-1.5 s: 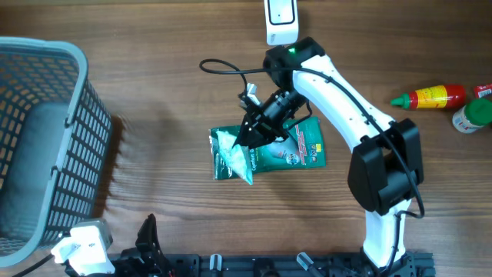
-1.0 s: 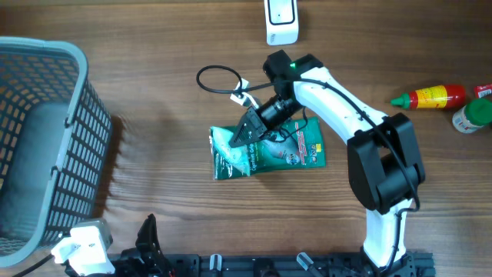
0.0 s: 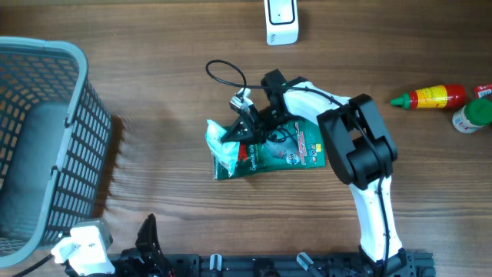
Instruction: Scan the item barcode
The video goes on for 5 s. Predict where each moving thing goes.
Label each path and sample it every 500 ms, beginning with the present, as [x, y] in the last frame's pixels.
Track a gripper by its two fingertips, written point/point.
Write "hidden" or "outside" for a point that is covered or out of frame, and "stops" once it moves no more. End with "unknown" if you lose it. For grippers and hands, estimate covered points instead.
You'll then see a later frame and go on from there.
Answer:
small light teal packet: [222, 146] [237, 126] [252, 105] [268, 85] hidden hidden hidden hidden [304, 62] [297, 8] [280, 3]
robot's right gripper: [224, 141]/[224, 141] [284, 103]/[284, 103] [293, 33]/[295, 33] [250, 63]/[272, 62] [263, 80]/[280, 80] [264, 79]/[288, 79] [278, 88]/[278, 88] [300, 82]/[300, 82] [311, 74]/[312, 74] outside outside

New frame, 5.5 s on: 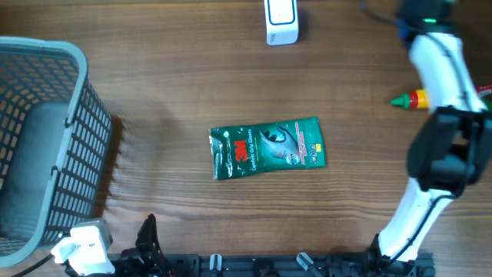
green 3M gloves package: [268, 148] [268, 148] [268, 148] [268, 148] [266, 145] [286, 129] [291, 126] [300, 128] [310, 130] [310, 132] [285, 135]
small red packet: [484, 91] [482, 82] [480, 75] stops
robot's right gripper: [440, 6]/[441, 7] outside [433, 9]/[459, 43] [272, 137]/[304, 148] [292, 154]/[304, 157] [317, 90]/[339, 96] [255, 126]/[256, 126] [305, 163]/[306, 163] [268, 118]/[303, 113] [293, 119]/[297, 119] [265, 121]/[265, 121]

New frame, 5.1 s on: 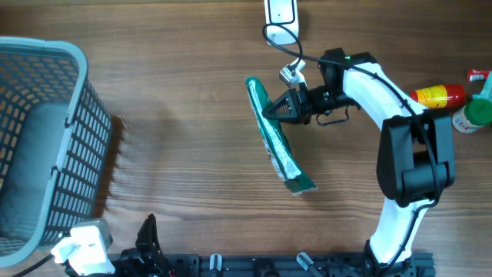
green 3M gloves package: [278, 136] [278, 142] [284, 143] [290, 139] [274, 142] [234, 149] [223, 147] [223, 144] [232, 141] stops
robot's left gripper: [101, 219]/[152, 213] [101, 219]/[152, 213] [110, 212]/[161, 212] [181, 163]/[206, 179] [202, 159]/[208, 166] [208, 150]/[214, 157] [204, 146]/[205, 150] [211, 154]/[211, 154] stops
robot's right gripper: [263, 114]/[263, 114] [265, 119]/[265, 119] [269, 121]/[269, 121] [281, 113]/[280, 114] [262, 117]/[261, 117] [213, 126]/[213, 127] [199, 130]/[199, 130] [208, 115]/[206, 117] [260, 84]/[277, 85] [289, 128]/[288, 116] [242, 164]/[242, 146]

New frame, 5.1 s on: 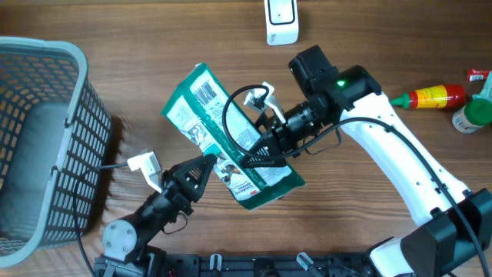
green 3M gloves package: [232, 138] [223, 129] [259, 116] [286, 80] [345, 62] [316, 26] [310, 29] [335, 25] hidden hidden hidden
robot's left gripper: [212, 155]/[212, 155] [208, 151]/[209, 155] [206, 147]/[215, 157] [209, 162]/[220, 159] [203, 170]/[216, 161] [199, 174]/[213, 162] stops
robot's right gripper: [242, 163]/[243, 146] [244, 152]/[244, 152] [277, 172]/[277, 172] [295, 109]/[295, 108] [345, 76]/[346, 76] [320, 34]/[320, 33] [314, 32]/[314, 32] [334, 30]/[334, 30] outside outside outside

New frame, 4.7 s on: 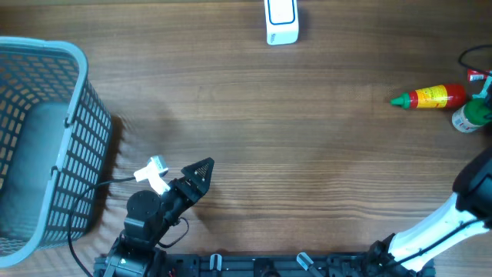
robot's left gripper: [197, 173]/[212, 161] [197, 174]/[212, 161] [197, 175]/[212, 162] [197, 176]/[212, 162] [197, 176]/[212, 162] [197, 176]/[212, 162] [197, 176]/[212, 162] [197, 176]/[212, 162] [184, 156]/[204, 153] [150, 146]/[187, 150] [139, 145]/[179, 148]
robot's right gripper: outside outside [403, 150]/[440, 162] [396, 150]/[443, 155] [352, 141]/[386, 128] [350, 143]/[377, 142] [345, 146]/[382, 140] stops

